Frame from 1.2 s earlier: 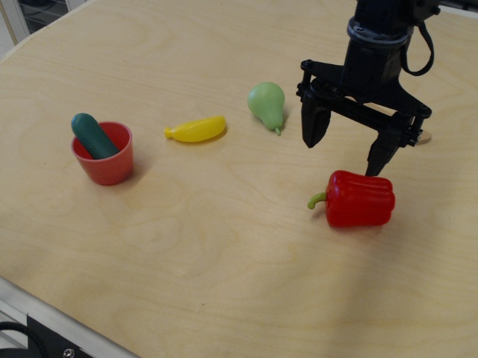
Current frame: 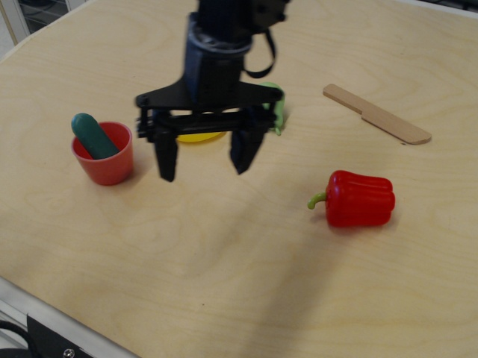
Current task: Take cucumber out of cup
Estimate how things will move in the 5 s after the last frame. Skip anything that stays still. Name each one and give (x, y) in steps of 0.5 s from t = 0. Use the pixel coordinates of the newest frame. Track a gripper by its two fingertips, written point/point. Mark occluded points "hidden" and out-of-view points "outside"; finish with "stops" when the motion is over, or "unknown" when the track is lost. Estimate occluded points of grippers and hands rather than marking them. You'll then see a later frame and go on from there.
green cucumber: (99, 144) (99, 144) (99, 144) (100, 144) (102, 144) (103, 143) (105, 142) (140, 114) (212, 121) (262, 201) (274, 223)
red plastic cup: (104, 152) (104, 152) (104, 152) (104, 152) (105, 153) (106, 153) (110, 154) (113, 156) stops
black robot gripper: (169, 180)/(240, 173) (98, 176)/(161, 155) (57, 158)/(113, 133) (55, 149)/(103, 125) (68, 145)/(108, 126) (81, 142)/(112, 127) (88, 139)/(115, 128) (122, 109)/(151, 97) (193, 116)/(226, 105) (241, 195)/(273, 185) (242, 220)/(282, 211)

